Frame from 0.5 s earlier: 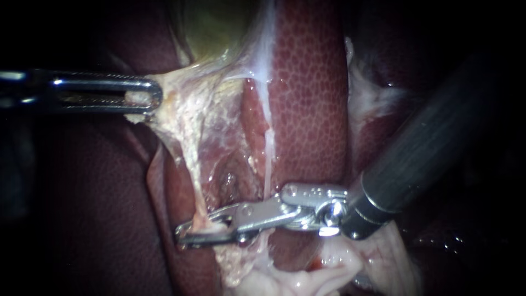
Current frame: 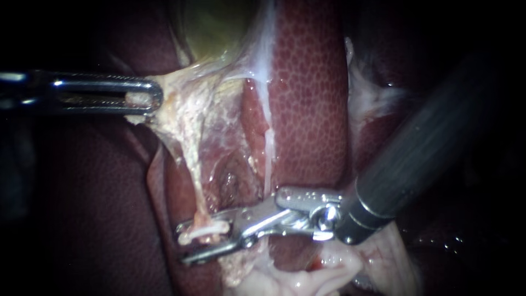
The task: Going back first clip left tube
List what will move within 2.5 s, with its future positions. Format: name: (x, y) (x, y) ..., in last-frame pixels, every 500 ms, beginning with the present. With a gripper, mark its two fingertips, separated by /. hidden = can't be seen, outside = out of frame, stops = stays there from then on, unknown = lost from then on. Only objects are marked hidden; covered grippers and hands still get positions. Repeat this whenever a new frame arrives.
white surgical clip: (205, 232) (206, 229) (208, 227) (211, 224) (220, 224) (235, 224)
green gallbladder: (215, 35) (215, 35) (214, 36) (215, 37) (220, 39) (224, 43)
pale duct with connective tissue: (193, 160) (193, 160) (194, 161) (196, 161) (209, 164) (231, 168)
left gripper: (163, 93)/(160, 103) (162, 93)/(159, 103) (161, 94)/(159, 104) (163, 95)/(160, 105) (180, 99)/(177, 108) (209, 109)/(206, 118)
right gripper: (178, 228)/(182, 261) (221, 198)/(228, 237) (263, 168)/(273, 214) (300, 146)/(312, 197) (313, 150)/(324, 203) (316, 150)/(326, 202)

